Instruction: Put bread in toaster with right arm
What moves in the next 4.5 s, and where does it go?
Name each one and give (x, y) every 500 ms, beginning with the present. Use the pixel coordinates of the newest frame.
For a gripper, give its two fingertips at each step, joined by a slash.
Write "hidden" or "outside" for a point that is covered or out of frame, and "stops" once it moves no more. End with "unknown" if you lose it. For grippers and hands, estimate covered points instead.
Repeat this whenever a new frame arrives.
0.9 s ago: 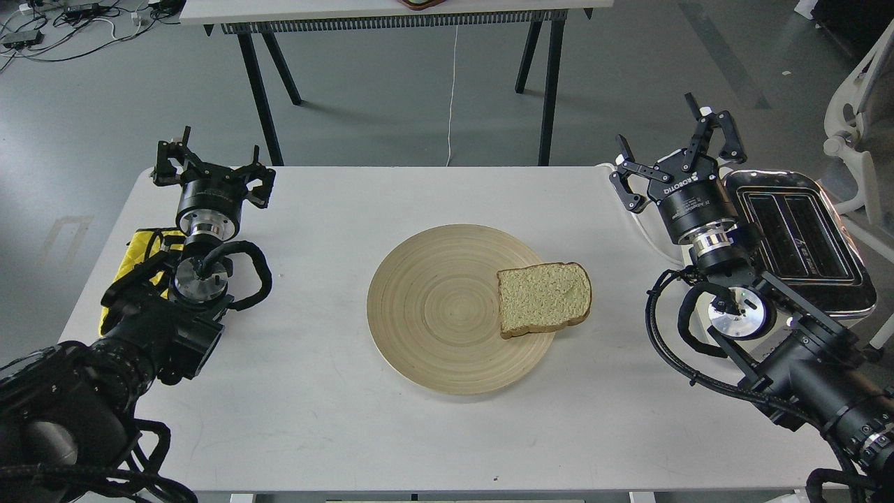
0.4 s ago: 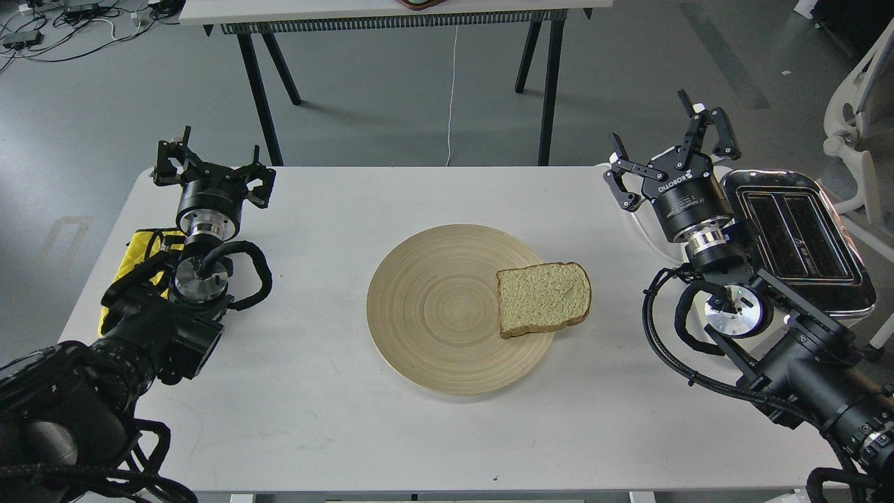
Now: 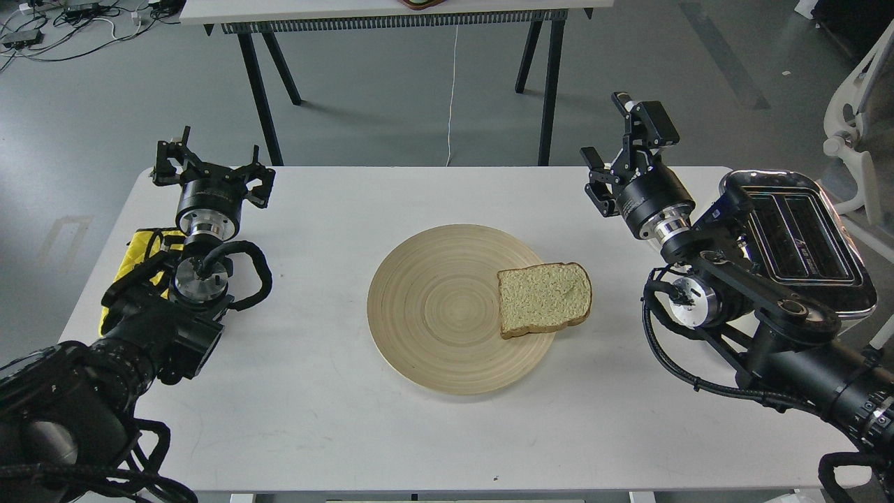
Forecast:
slice of bread: (543, 299) (543, 299) (543, 299) (542, 296) (556, 234) (812, 160) (813, 185) (805, 213) (782, 230) (784, 232)
robot's right gripper: (611, 104)/(590, 153) (600, 201)/(622, 230) (574, 275)/(593, 293) (576, 285)/(576, 285) (591, 214)/(591, 214) (857, 129)/(858, 130) (884, 178)/(884, 178) (863, 196)/(867, 199) (817, 192)/(857, 215) (812, 58)/(795, 111)

